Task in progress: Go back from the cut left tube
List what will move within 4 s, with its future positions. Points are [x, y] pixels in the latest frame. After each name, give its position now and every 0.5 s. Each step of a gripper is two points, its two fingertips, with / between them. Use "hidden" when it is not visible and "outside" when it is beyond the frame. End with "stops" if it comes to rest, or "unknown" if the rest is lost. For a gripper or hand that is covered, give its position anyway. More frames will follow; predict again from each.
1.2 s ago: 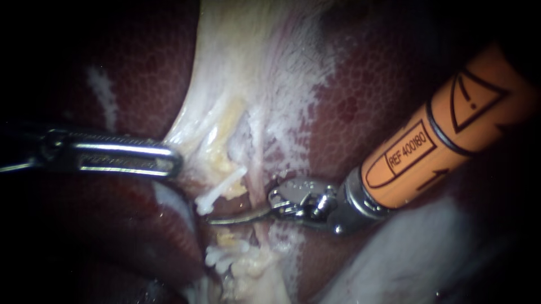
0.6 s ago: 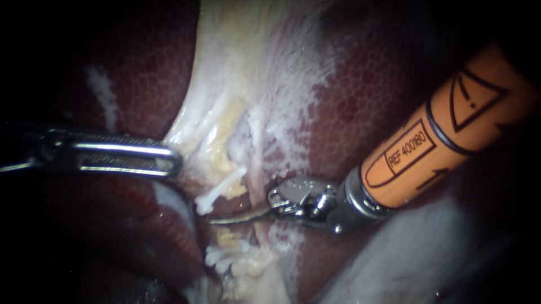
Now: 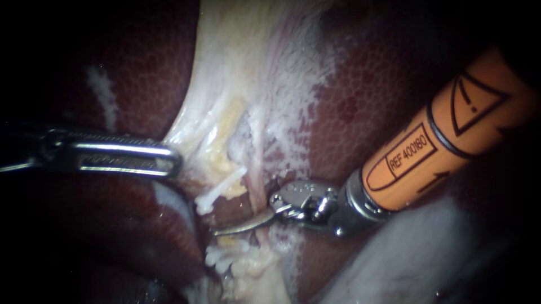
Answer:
pale gallbladder with clipped duct: [232, 95] [232, 95] [232, 95] [232, 95] [232, 95] [232, 95] [234, 93] [238, 91] [247, 89]
left gripper: [181, 158]/[178, 170] [181, 158]/[178, 170] [180, 158]/[178, 170] [179, 159]/[177, 171] [179, 158]/[177, 170] [180, 157]/[177, 168] [183, 154]/[180, 166] [202, 158]/[199, 169] [224, 163]/[221, 174]
right gripper (scissors): [210, 228]/[212, 234] [209, 225]/[217, 245] [238, 222]/[252, 242] [298, 183]/[325, 219] [308, 165]/[327, 212] [316, 148]/[329, 203] [324, 142]/[336, 199] [327, 143]/[339, 200] [328, 144]/[340, 200]

